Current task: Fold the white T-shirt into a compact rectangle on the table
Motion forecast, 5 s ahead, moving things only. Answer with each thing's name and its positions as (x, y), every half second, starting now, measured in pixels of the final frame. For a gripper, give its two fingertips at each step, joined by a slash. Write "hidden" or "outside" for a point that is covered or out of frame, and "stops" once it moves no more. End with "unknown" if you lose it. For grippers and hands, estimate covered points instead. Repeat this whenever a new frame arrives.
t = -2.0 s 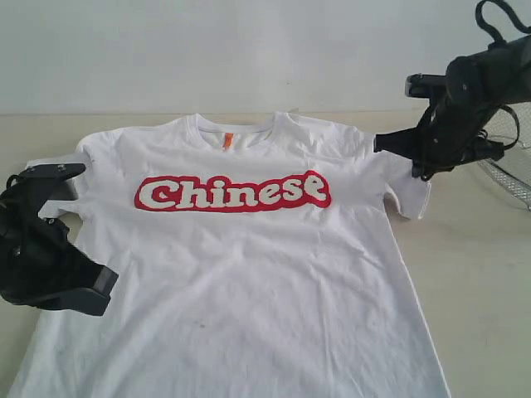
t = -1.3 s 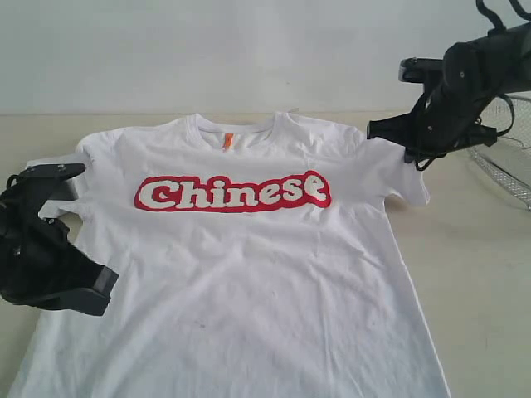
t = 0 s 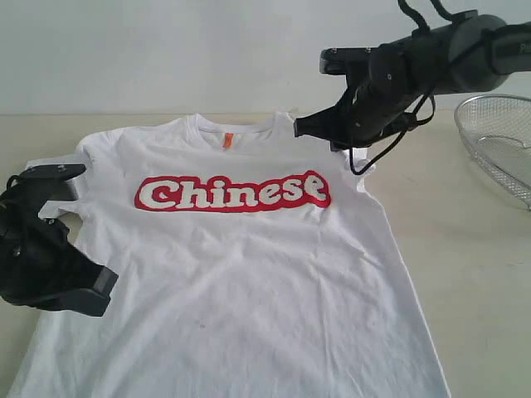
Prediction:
robot's left gripper: (104, 306)/(107, 307) (104, 307)/(107, 307) (104, 311)/(107, 311) (104, 310)/(107, 311) (104, 309)/(107, 310) (104, 305)/(107, 306) (104, 305)/(108, 306) (112, 288)/(115, 288) (117, 289)/(121, 290) (118, 289)/(121, 289) (123, 287)/(126, 287)
robot's right gripper: (334, 146)/(336, 146) (315, 157)/(349, 153) (361, 142)/(361, 142) (356, 162)/(356, 162) (353, 164)/(353, 164) (309, 153)/(309, 153) (293, 154)/(293, 154) (326, 125)/(326, 125) (355, 186)/(355, 186) (333, 162)/(333, 162) (333, 172)/(333, 172)

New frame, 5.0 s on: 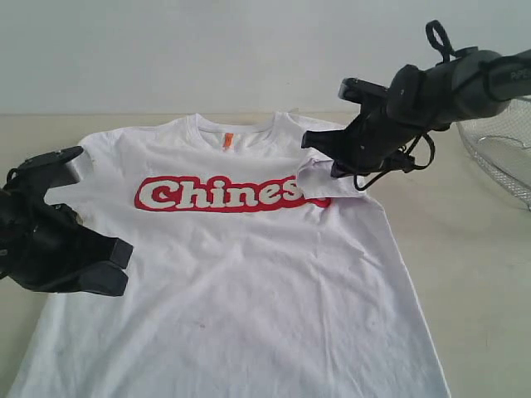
robot's left gripper: (123, 287)/(126, 287) (123, 286)/(126, 286) (123, 285)/(127, 285) (124, 283)/(127, 283) (123, 281)/(127, 281) (123, 280)/(127, 280) (123, 280)/(127, 280) (123, 280)/(127, 280) (123, 275)/(126, 275) (123, 275)/(126, 275) (120, 252)/(124, 252)
robot's right gripper: (333, 172)/(333, 172) (323, 141)/(323, 141) (328, 162)/(328, 162) (321, 157)/(321, 157) (296, 140)/(296, 140) (343, 148)/(343, 148) (354, 164)/(354, 164) (364, 155)/(364, 155) (363, 184)/(363, 184) (367, 178)/(367, 178) (367, 161)/(367, 161)

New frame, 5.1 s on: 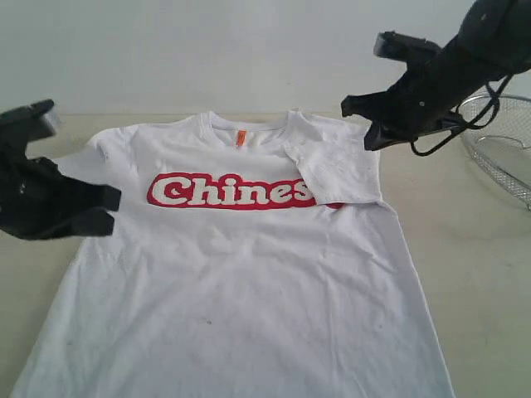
robot's left gripper: (106, 225)/(109, 225) (21, 170)/(24, 168) (23, 160)/(54, 148) (28, 170)/(59, 160) (17, 180)/(49, 170) (30, 178)/(57, 167) (51, 174)/(53, 173) (43, 146)/(46, 145) (97, 122)/(99, 121) (160, 125)/(162, 124) (168, 147)/(173, 145)
robot's right gripper: (365, 144)/(365, 144) (344, 248)/(344, 248) (340, 277)/(340, 277) (340, 275)/(340, 275) (340, 276)/(340, 276) stops

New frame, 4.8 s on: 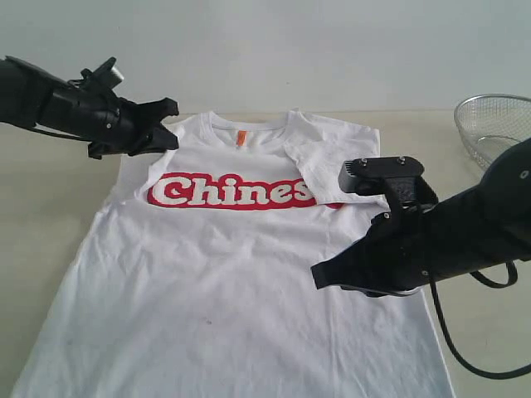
robot's left gripper: (171, 145)/(174, 144) (160, 148)/(187, 134) (151, 159)/(154, 158) (130, 185)/(132, 184) (123, 203)/(125, 202) (112, 110)/(114, 110) (126, 132)/(128, 132) (131, 151)/(134, 150) (117, 107)/(119, 106) (77, 153)/(80, 153) (29, 265)/(33, 264)
robot's right gripper: (339, 279)/(339, 279) (339, 279)/(339, 279) (339, 281)/(339, 281) (339, 281)/(339, 281) (339, 281)/(339, 281) (339, 281)/(339, 281) (339, 281)/(339, 281) (339, 281)/(339, 281) (340, 269)/(340, 269) (348, 269)/(348, 269) (368, 346)/(408, 343)

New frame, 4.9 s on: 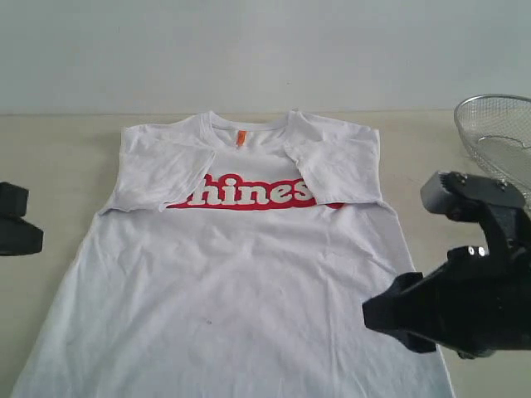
robot's left gripper: (34, 243)/(38, 242) (11, 348)/(15, 348) outside outside outside outside outside outside outside outside outside
robot's right gripper: (361, 316)/(399, 313) outside outside outside outside outside outside outside outside outside outside

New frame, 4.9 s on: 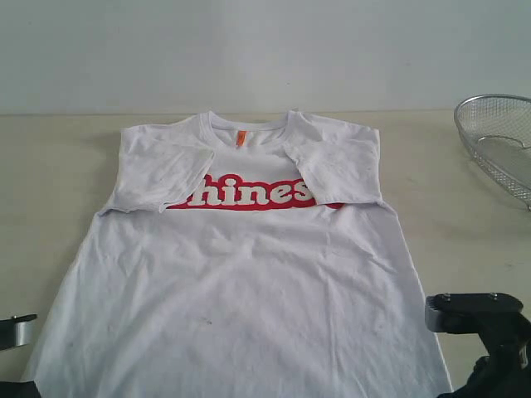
white T-shirt: (242, 270) (242, 270) (242, 270) (242, 270) (242, 270) (242, 270) (242, 270) (241, 269) (241, 269) (237, 266) (234, 259)
robot's left gripper: outside outside outside outside outside outside outside outside outside (64, 354)/(68, 353) (82, 295)/(85, 295)
robot's right gripper: outside outside outside outside outside outside outside outside outside (349, 337)/(350, 337) (340, 275)/(340, 275)

